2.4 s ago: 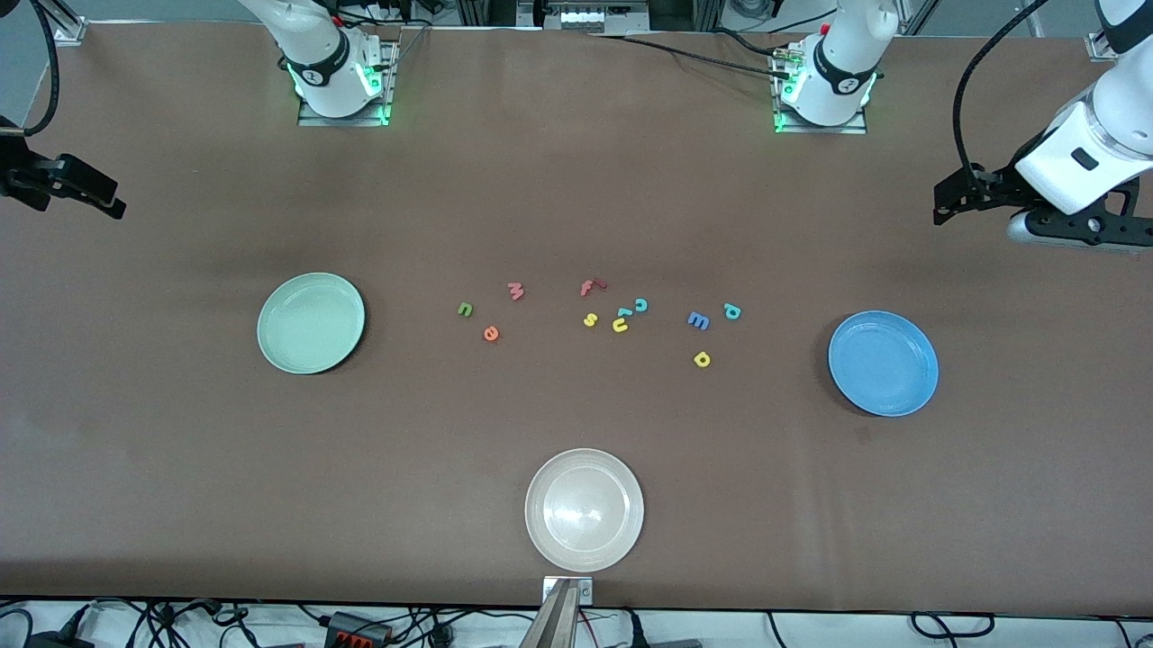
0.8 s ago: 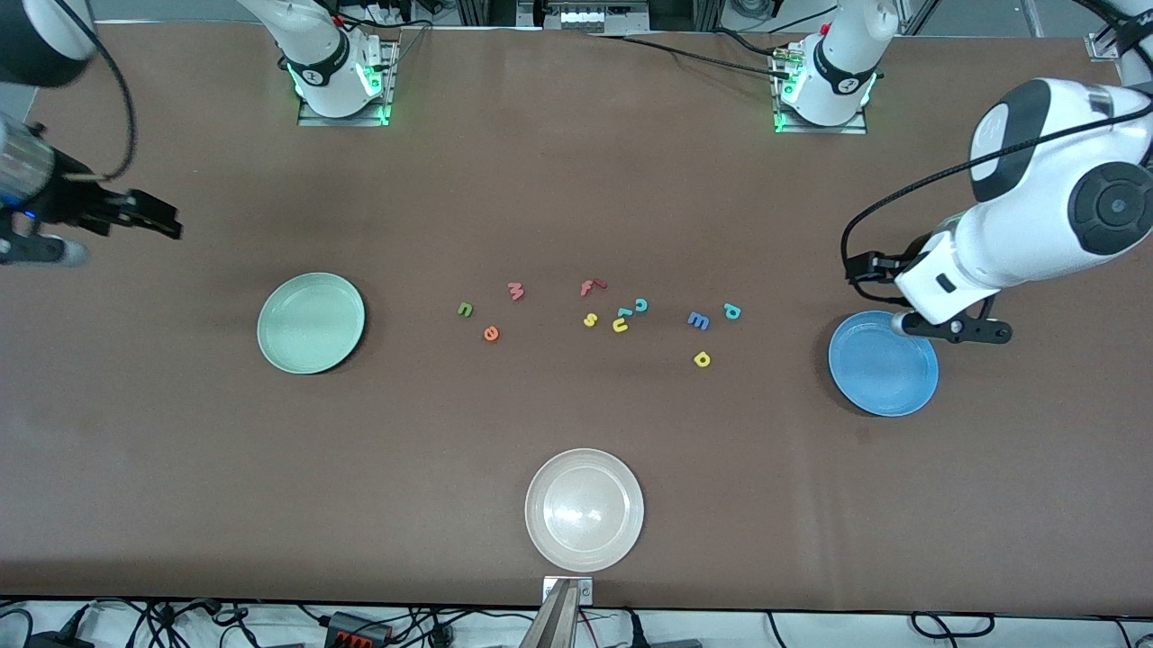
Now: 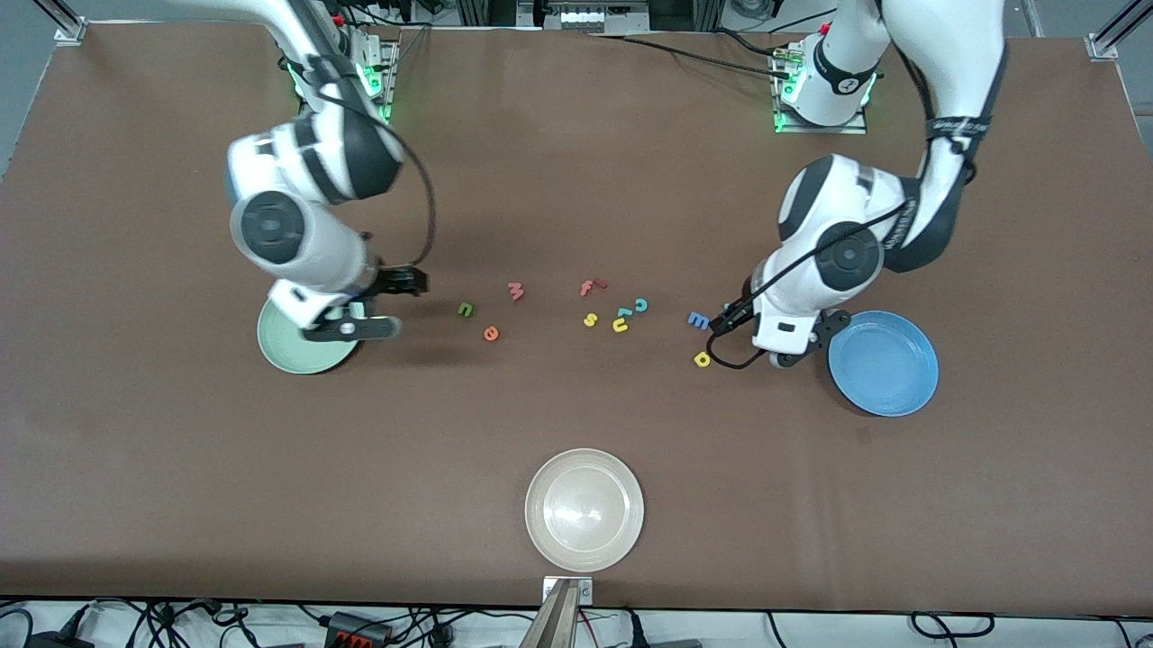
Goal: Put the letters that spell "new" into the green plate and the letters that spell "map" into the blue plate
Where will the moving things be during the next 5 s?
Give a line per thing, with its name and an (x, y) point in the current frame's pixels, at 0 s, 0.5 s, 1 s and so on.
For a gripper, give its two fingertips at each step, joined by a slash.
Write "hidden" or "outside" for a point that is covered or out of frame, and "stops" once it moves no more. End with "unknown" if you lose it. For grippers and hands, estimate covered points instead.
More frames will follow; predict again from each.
green letter n: (465, 310) hidden hidden hidden hidden hidden hidden hidden hidden (315, 319) (315, 319)
blue letter m: (697, 320) (697, 320) (697, 320) hidden hidden hidden hidden hidden (863, 373) stops
robot's left gripper: (719, 323)/(759, 294) (695, 325)/(717, 303) (693, 333)/(711, 315) (691, 326)/(700, 317) (711, 325)/(721, 317) (829, 348)/(844, 345) (866, 370)/(881, 372) (834, 376)/(873, 385) (735, 349)/(778, 377) (691, 340)/(721, 374) (695, 349)/(714, 372)
robot's right gripper: (366, 295)/(420, 292) (431, 301)/(480, 301) (433, 297)/(475, 309) (442, 302)/(475, 316) (448, 305)/(477, 318) (455, 308)/(475, 317) (456, 314)/(469, 319) (366, 316)/(380, 321) (301, 311)/(315, 314) (301, 326)/(327, 331) (381, 353)/(430, 351)

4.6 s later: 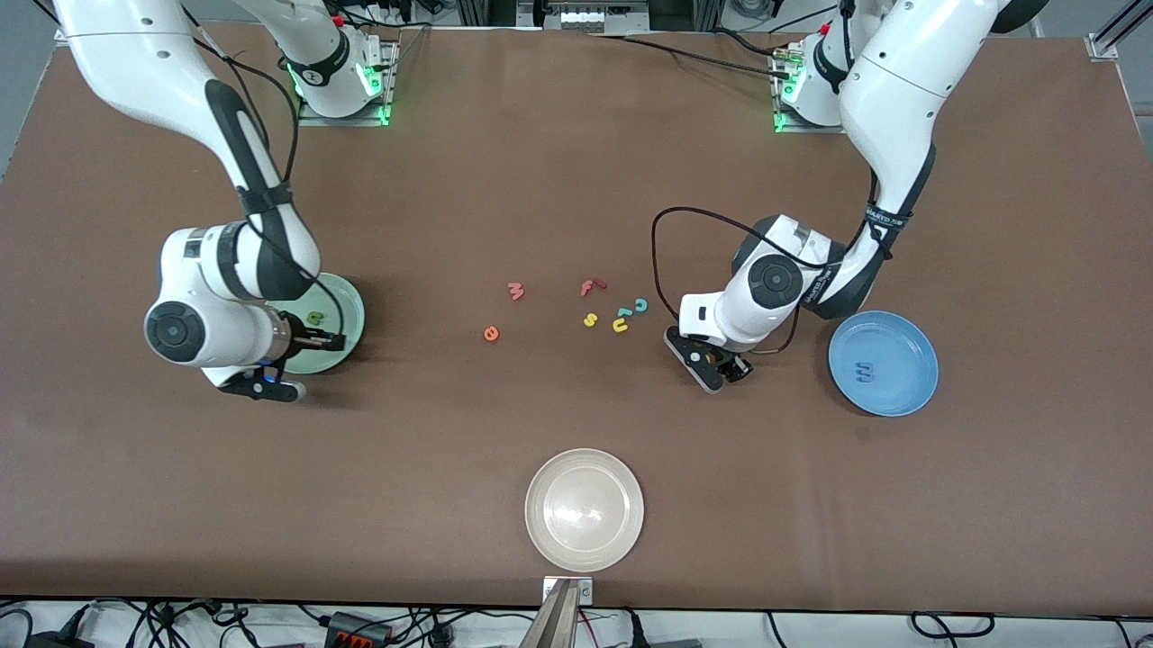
orange letter e: (492, 333) (492, 333) hidden hidden hidden hidden hidden hidden (322, 304) hidden hidden
robot's left gripper: (692, 345)/(716, 373) (695, 351)/(713, 372) (717, 365)/(727, 375) (853, 357)/(866, 365) (882, 335)/(896, 342) (861, 327)/(895, 340) (780, 309)/(830, 310) (729, 315)/(773, 304) (714, 315)/(744, 308) stops
robot's right gripper: (304, 337)/(340, 342) (410, 352)/(459, 349) (465, 350)/(507, 339) (479, 348)/(511, 338) (477, 348)/(506, 338) (484, 345)/(496, 341) (407, 344)/(421, 342) (323, 321)/(337, 321) (316, 315)/(329, 315) (308, 319)/(321, 318) (328, 320)/(341, 319)

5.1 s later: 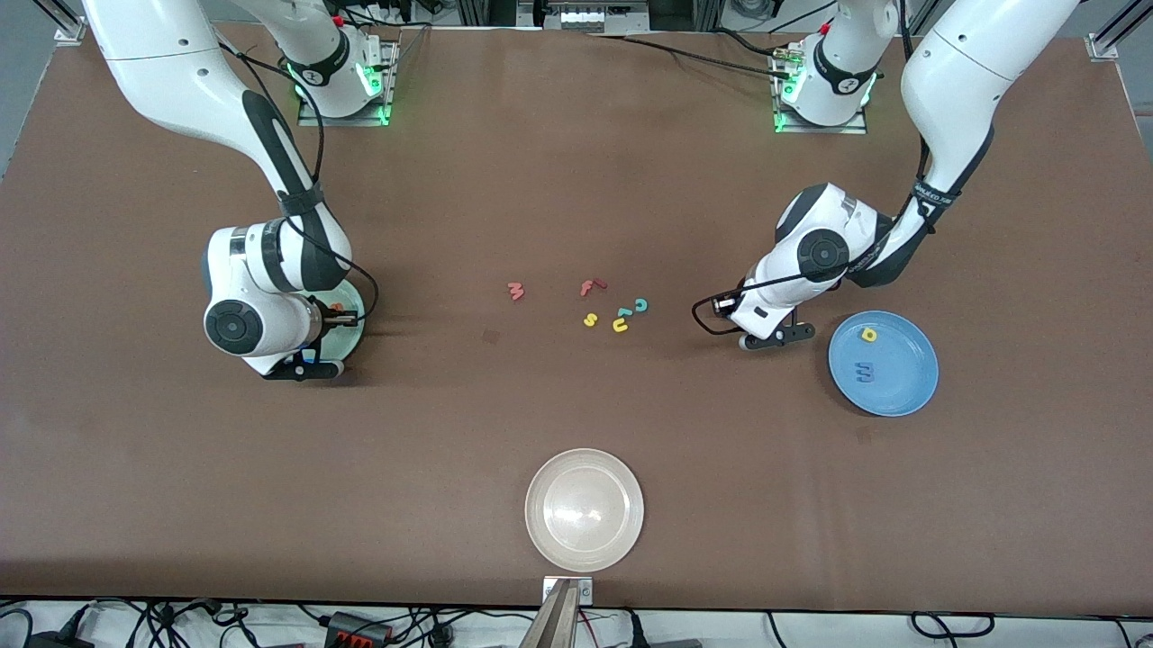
robot's left gripper: (721, 313)/(741, 309) (728, 312)/(742, 309) (801, 325)/(818, 323) (899, 358)/(916, 359) (884, 364)/(915, 366) (892, 368)/(948, 374) (912, 318)/(980, 325) (952, 275)/(1021, 287) (947, 237)/(1020, 250) stops
robot's right gripper: (331, 319)/(344, 319) (317, 325)/(356, 324) (398, 317)/(447, 304) (478, 299)/(522, 285) (496, 296)/(531, 285) (503, 296)/(524, 289) (487, 311)/(499, 308) (361, 329)/(375, 328) (292, 320)/(306, 320) (284, 321)/(298, 321) (269, 326)/(302, 326)

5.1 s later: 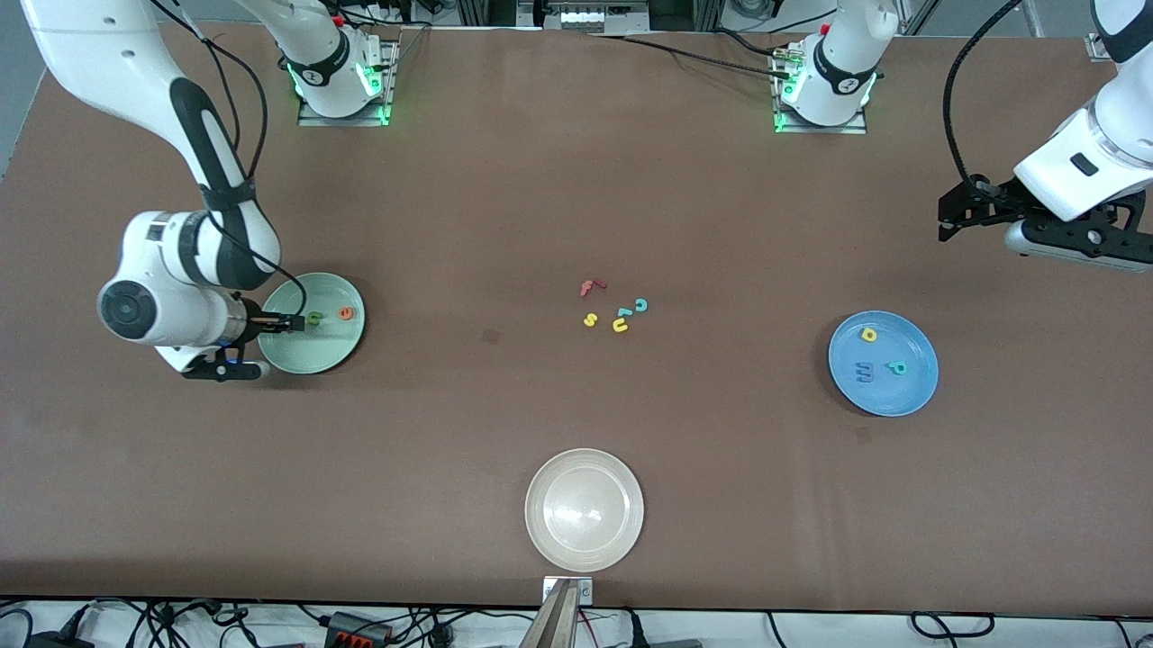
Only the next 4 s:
robot's right gripper: (261, 326)/(298, 327) (166, 310)/(223, 314) (76, 294)/(143, 301) (7, 250)/(80, 258) (42, 243)/(111, 249) (56, 222)/(123, 228) stops

